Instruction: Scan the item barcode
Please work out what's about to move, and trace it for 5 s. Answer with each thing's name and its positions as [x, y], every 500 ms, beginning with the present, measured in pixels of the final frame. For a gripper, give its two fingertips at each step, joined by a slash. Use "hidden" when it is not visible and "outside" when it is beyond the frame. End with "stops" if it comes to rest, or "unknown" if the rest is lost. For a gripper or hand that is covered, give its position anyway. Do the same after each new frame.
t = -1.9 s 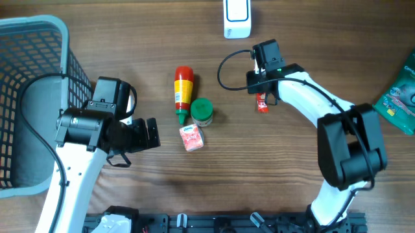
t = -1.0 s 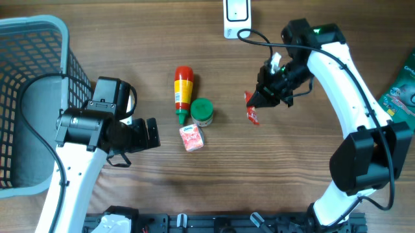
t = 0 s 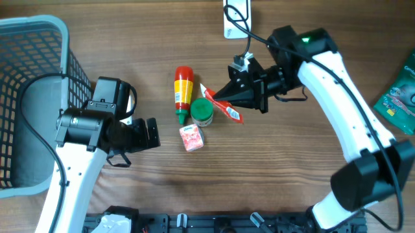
red sachet stick: [222, 104] [242, 75] [246, 30] [249, 19] [253, 12] [276, 13] [373, 46] [407, 93] stops
robot's right gripper: [215, 101]/[215, 101] [250, 79]/[251, 79] [260, 9]/[260, 9] outside [256, 0]/[256, 1] [262, 0]/[262, 1] [411, 47]/[412, 47] [402, 50]/[414, 76] [243, 63]/[271, 79] [191, 99]/[222, 103] [189, 106]/[217, 113]

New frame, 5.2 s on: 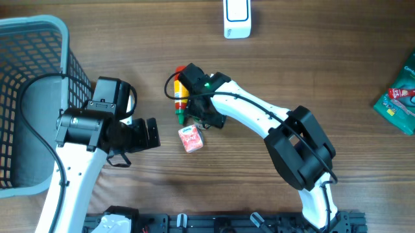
green-lidded jar: [203, 114] [223, 118] [249, 116] [270, 113] [273, 93] [279, 34] hidden hidden [379, 56] [394, 71] [401, 67]
robot's right gripper: [194, 113]/[215, 121] [230, 111]/[251, 118] [254, 109]/[273, 118] [256, 110]/[275, 118] [258, 91]/[277, 95] [260, 20]/[281, 21] outside outside [376, 57]/[393, 68] [396, 74]/outside [363, 17]/[388, 42]

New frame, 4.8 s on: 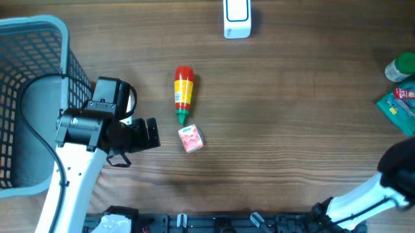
pink tissue pack: [191, 138] [191, 138] [191, 138] [190, 139] [195, 139] [210, 136] [220, 135] [248, 74] [250, 19] hidden hidden
robot's right gripper: outside [250, 57]/[280, 68] [190, 138]/[204, 150] [191, 135]/[201, 149] [196, 150]/[197, 151] [223, 136]/[223, 138] [231, 146]/[232, 147] [244, 81]/[245, 82] [259, 18]/[261, 18] [246, 6]/[248, 6] [332, 12]/[334, 12]

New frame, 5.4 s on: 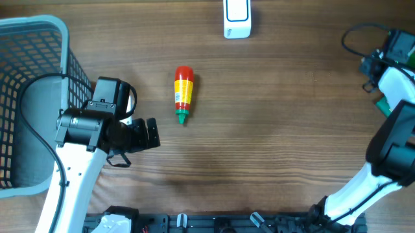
red sauce bottle with yellow label: [184, 94] [184, 94] [184, 94] [184, 94] [184, 94] [207, 101] [237, 111] [267, 120] [257, 64] hidden [252, 3]
robot's right gripper: [381, 68]/[382, 69] [353, 33]/[383, 51] [187, 66]/[210, 65] [182, 74]/[202, 77] [174, 72]/[194, 74] [177, 79]/[188, 79] [240, 75]/[251, 79] [252, 88]/[263, 87] [237, 47]/[252, 34] outside outside

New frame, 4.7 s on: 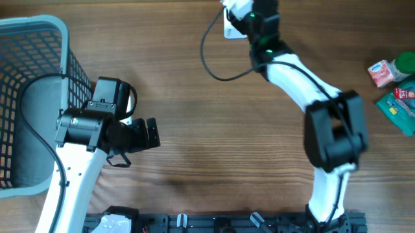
red sauce bottle with yellow label: hidden [252, 3] hidden [369, 75] [354, 79] stops
robot's right gripper: outside outside [341, 12]/[360, 3] [371, 48]/[397, 47] [378, 5]/outside [332, 47]/[367, 58] [353, 87]/[381, 115] [373, 100]/[390, 120] [362, 118]/[346, 134] [340, 112]/[341, 126] [308, 116]/[342, 119]

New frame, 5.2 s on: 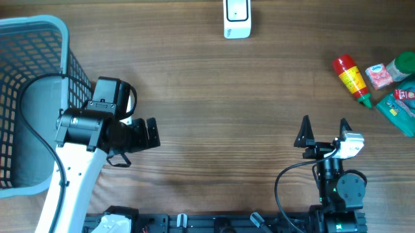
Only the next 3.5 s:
robot's left gripper: [120, 147]/[155, 139] [120, 147]/[155, 139] [128, 98]/[164, 95] [113, 111]/[150, 117] [123, 121]/[157, 126] [121, 122]/[155, 126] [116, 122]/[151, 125] [116, 122]/[151, 125]

